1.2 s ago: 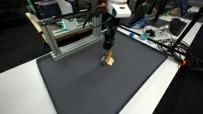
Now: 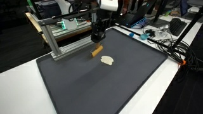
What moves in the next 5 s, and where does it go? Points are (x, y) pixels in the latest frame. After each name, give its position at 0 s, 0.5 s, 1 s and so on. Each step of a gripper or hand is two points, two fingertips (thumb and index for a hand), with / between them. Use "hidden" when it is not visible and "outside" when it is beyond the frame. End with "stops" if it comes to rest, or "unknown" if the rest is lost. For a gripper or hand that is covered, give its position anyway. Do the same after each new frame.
wooden dough roller: (97, 49) (93, 35) (91, 27) (91, 26) (90, 23) (88, 23) (87, 23) (88, 23) (89, 23) stops
human hand: (125, 11)/(123, 14) (125, 9)/(124, 11) (124, 8)/(124, 10) (124, 9)/(124, 10) (124, 9)/(125, 10) (124, 9)/(125, 11) (123, 9)/(124, 10) (121, 7)/(122, 9) (121, 7)/(122, 9) (122, 7)/(123, 9) (123, 8)/(124, 10)
gripper: (97, 39)/(101, 36) (92, 15)/(98, 13) (85, 13)/(91, 12) (87, 12)/(93, 10) (86, 8)/(92, 7) (84, 10)/(90, 9) (81, 10)/(89, 9) (76, 11)/(88, 8) (77, 13)/(87, 8) (78, 12)/(88, 8) (77, 9)/(87, 7)

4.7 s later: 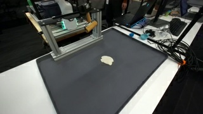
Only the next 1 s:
gripper: (77, 11)/(88, 8) (77, 8)/(87, 6) (77, 4)/(87, 2)

